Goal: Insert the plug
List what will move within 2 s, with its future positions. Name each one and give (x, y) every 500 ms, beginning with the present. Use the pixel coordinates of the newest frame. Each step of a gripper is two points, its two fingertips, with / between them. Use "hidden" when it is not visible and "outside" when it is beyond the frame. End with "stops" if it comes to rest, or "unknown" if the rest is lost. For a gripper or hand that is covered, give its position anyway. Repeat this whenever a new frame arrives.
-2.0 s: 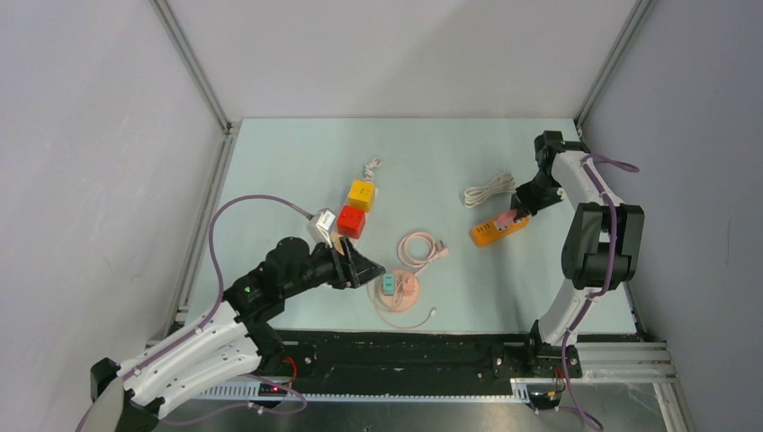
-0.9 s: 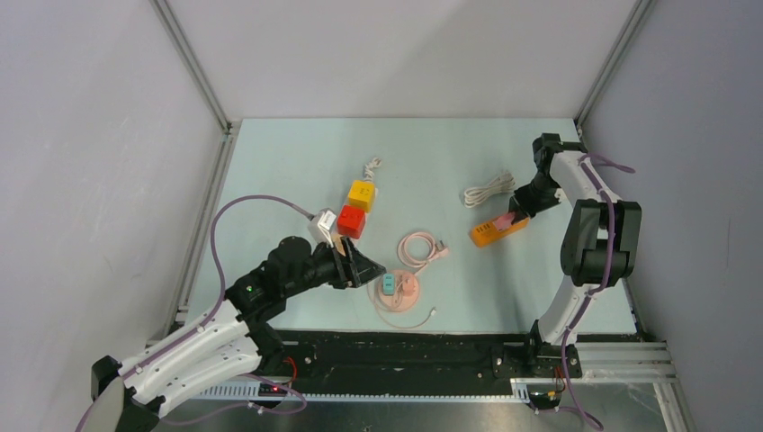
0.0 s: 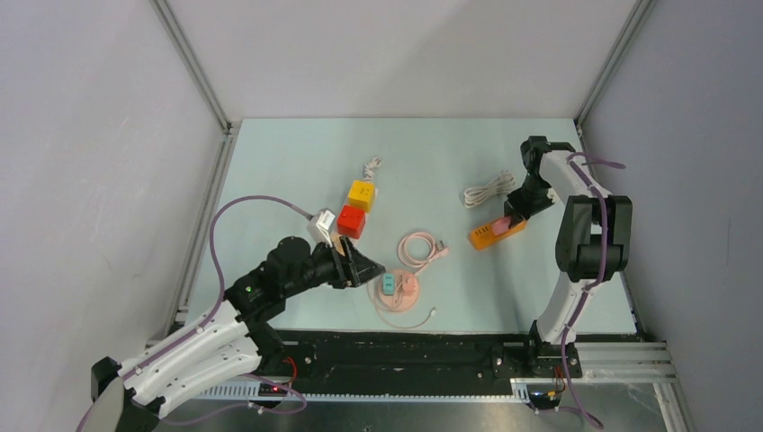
robot's left gripper: (369, 267)/(383, 267) (367, 268)/(382, 267) (365, 269)/(379, 268) (362, 268)/(376, 268) (341, 260)/(362, 260)
robot's right gripper: (508, 224)/(510, 227) (506, 225)/(509, 228) (504, 224)/(509, 230) (497, 200)/(512, 218) (509, 211)/(518, 219)

